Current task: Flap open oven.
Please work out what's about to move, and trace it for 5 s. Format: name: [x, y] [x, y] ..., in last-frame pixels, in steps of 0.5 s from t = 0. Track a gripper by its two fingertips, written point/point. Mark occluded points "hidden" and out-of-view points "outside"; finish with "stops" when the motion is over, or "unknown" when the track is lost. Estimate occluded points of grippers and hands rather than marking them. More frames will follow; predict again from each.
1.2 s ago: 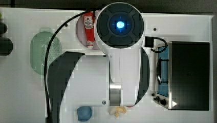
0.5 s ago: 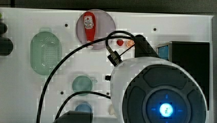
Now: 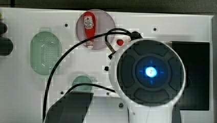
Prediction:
blue oven door with black handle: hidden hidden [163, 71] [163, 71] [163, 71] [163, 71] [163, 71] [163, 71] [158, 70] [148, 70] [145, 70]
gripper: [126, 75]/[121, 69] [133, 81]/[128, 76] [161, 79]/[155, 76] [180, 75]/[173, 73] [174, 74]/[168, 73] [169, 75]/[163, 74] [170, 74]/[164, 74] [166, 74]/[161, 73] [156, 70]/[151, 71] [139, 69]/[134, 70] [132, 74]/[128, 74]

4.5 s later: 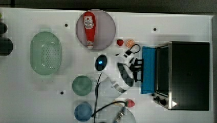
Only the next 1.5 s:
gripper: [140, 69]/[135, 70] [132, 74]/[128, 75] [131, 74]/[127, 73] [123, 66]/[118, 63]

